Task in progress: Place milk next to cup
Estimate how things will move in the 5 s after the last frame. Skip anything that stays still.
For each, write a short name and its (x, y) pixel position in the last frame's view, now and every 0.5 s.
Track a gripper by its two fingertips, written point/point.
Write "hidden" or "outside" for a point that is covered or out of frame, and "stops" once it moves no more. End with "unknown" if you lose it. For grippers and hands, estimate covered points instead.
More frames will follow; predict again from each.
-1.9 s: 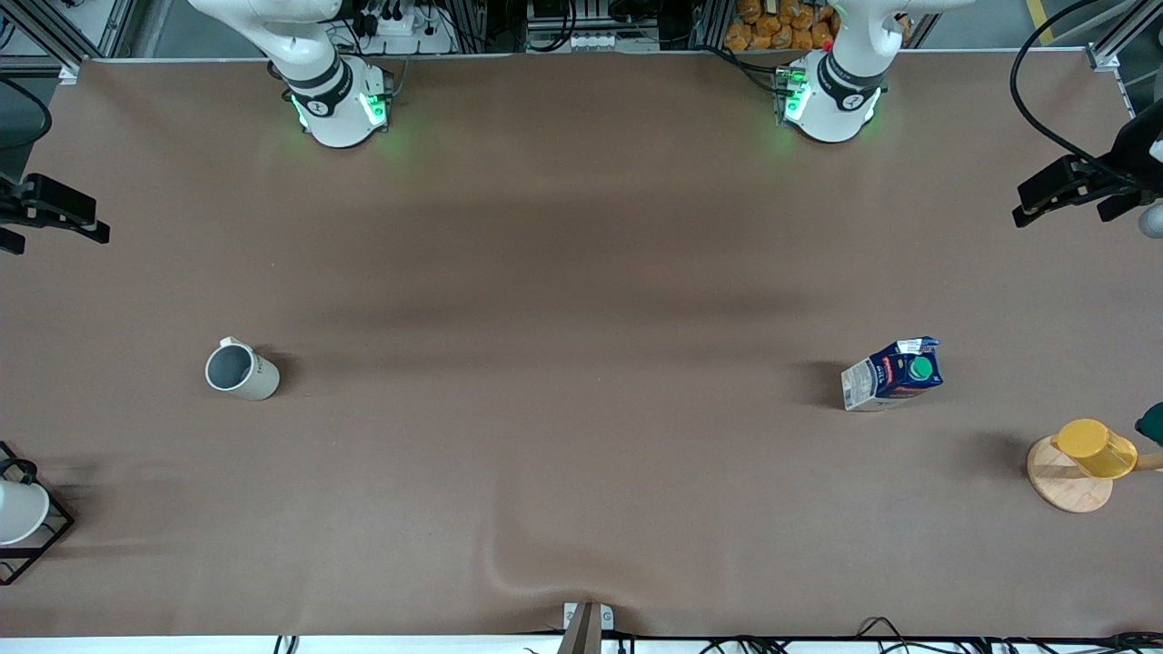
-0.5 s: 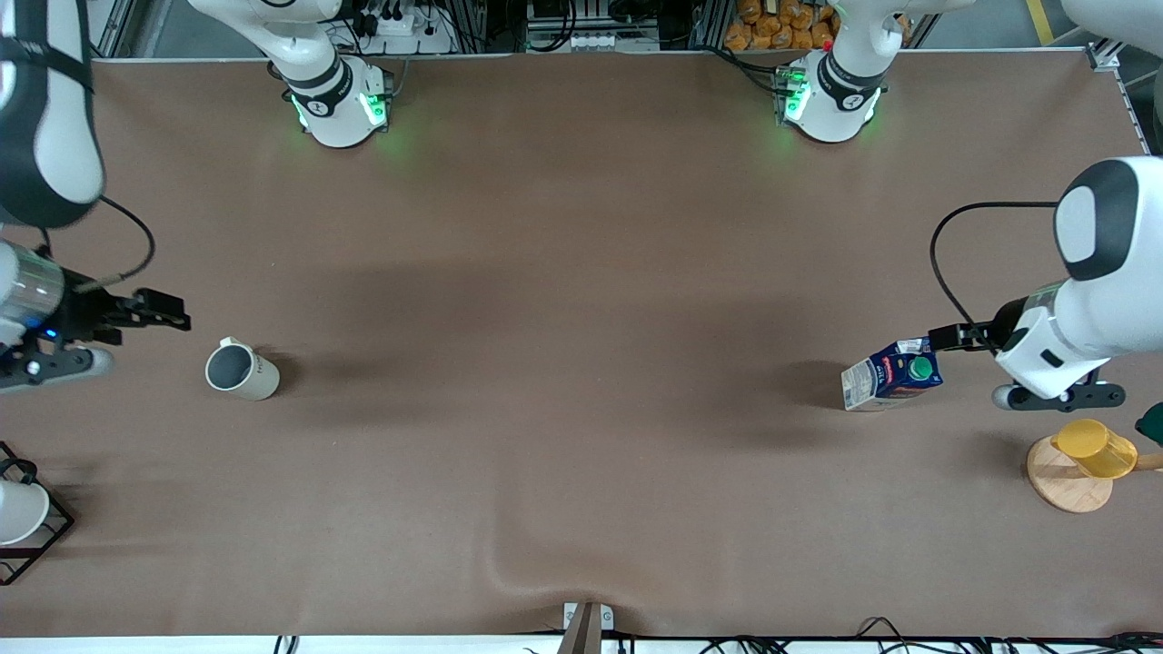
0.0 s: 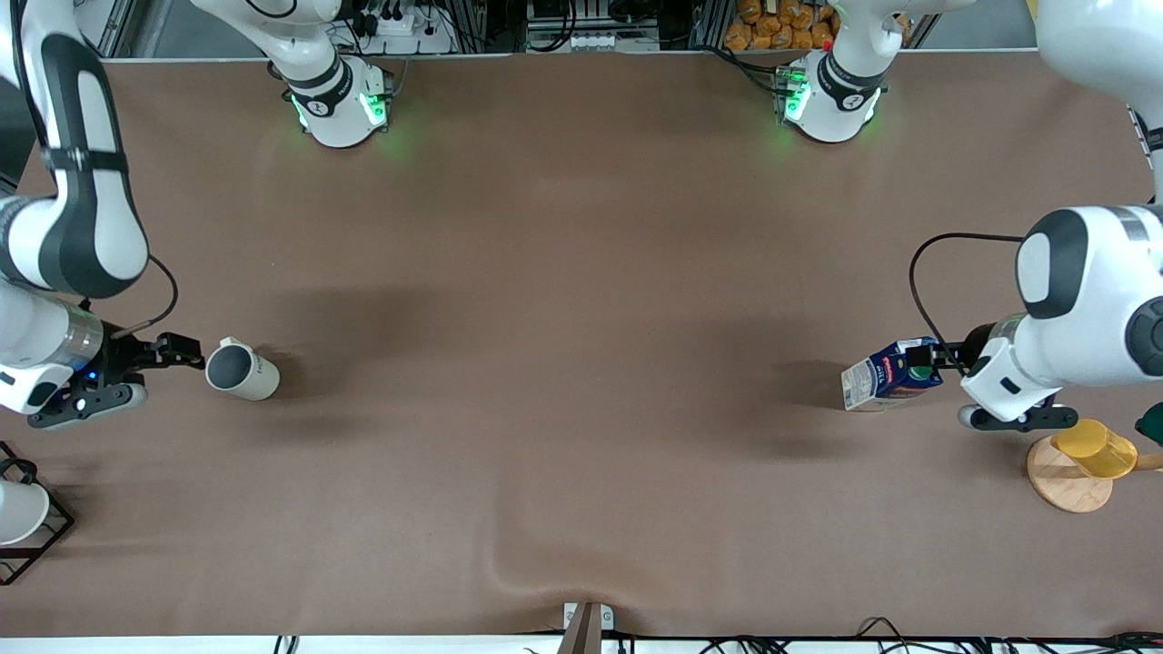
grey mug: (242, 369) (245, 369) (247, 373) (251, 381) (273, 380) (336, 382) (446, 371) (532, 361) (568, 359) (585, 358) (589, 358)
blue and white milk carton: (890, 374) (890, 374) (890, 374) (890, 374) (897, 380) (890, 372) (842, 356) (783, 343) (747, 331) (719, 320) (698, 308)
robot's left gripper: (913, 362)/(972, 359) (892, 363)/(951, 363) (887, 364)/(944, 363) (891, 364)/(928, 364) (900, 368)/(923, 368) (907, 354)/(932, 355) (851, 333)/(876, 336) (794, 319)/(819, 320) (747, 307)/(771, 307) (717, 295)/(741, 295) (702, 286)/(725, 287)
robot's right gripper: (143, 381)/(199, 364) (165, 392)/(212, 376) (192, 395)/(221, 385) (203, 392)/(217, 387) (224, 387)/(226, 387) (293, 387)/(294, 387) (414, 365)/(416, 366) (509, 351)/(511, 352) (553, 345)/(555, 345) (565, 344)/(569, 346) (542, 339)/(579, 355)

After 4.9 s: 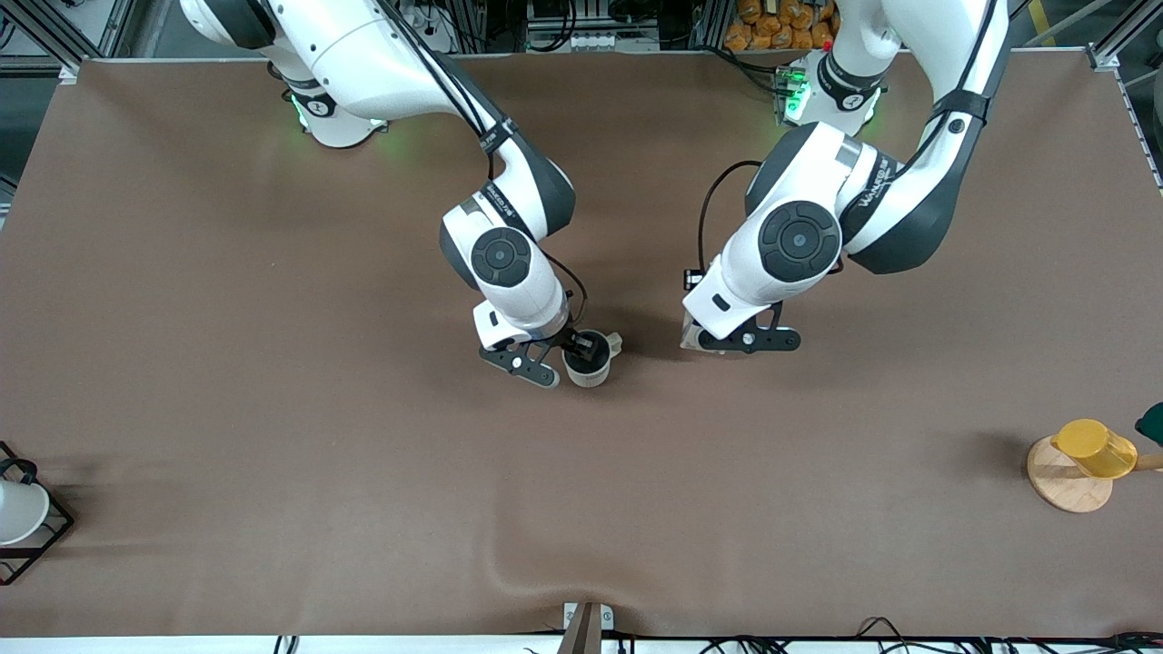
blue and white milk carton: (707, 314) (667, 287) hidden hidden hidden hidden hidden (592, 289) stops
robot's left gripper: (709, 290)/(732, 290) (668, 266)/(691, 265) (624, 251)/(646, 247) (595, 261)/(617, 258) (584, 273)/(606, 269) (575, 277)/(615, 271) (569, 271)/(624, 263) (730, 288)/(796, 278) (873, 295)/(939, 276) (958, 265)/(1027, 245) (980, 231)/(1051, 215)
robot's right gripper: (551, 342)/(580, 354) (476, 342)/(525, 366) (346, 365)/(401, 377) (257, 383)/(314, 382) (172, 349)/(232, 347) (122, 313)/(186, 310) (45, 250)/(113, 247) (58, 237)/(125, 233) stops

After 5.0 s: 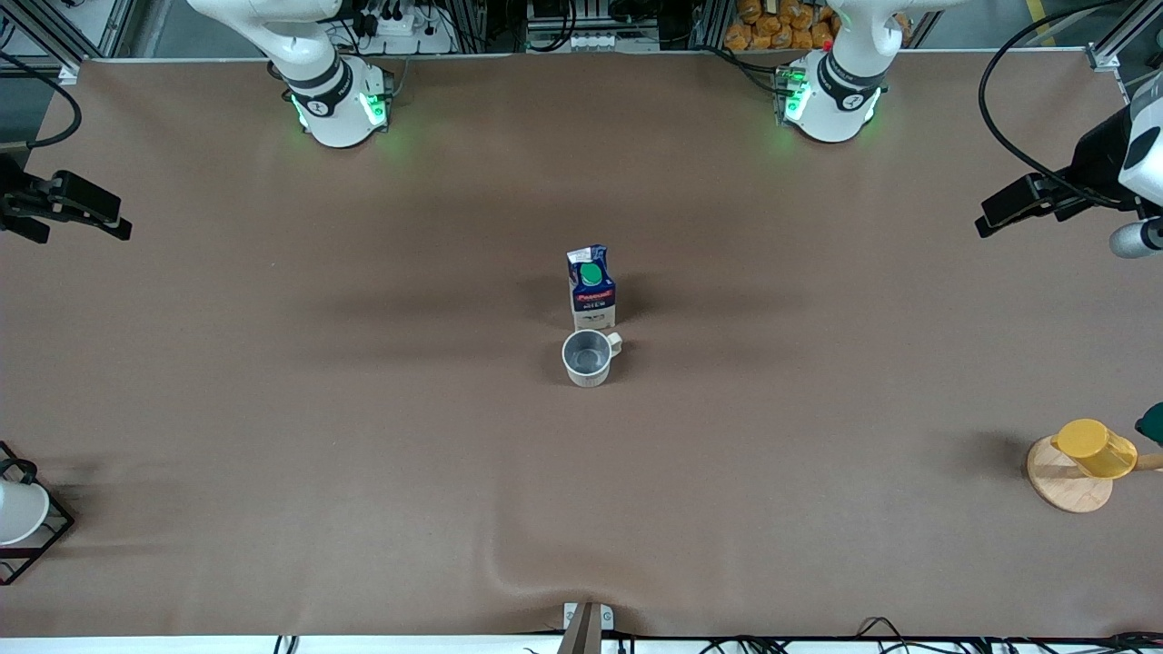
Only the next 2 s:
robot's left gripper: (980, 231)/(1051, 215) (983, 240)/(1055, 229) (987, 242)/(1061, 231) (1000, 244)/(1080, 238) (1010, 241)/(1088, 234)

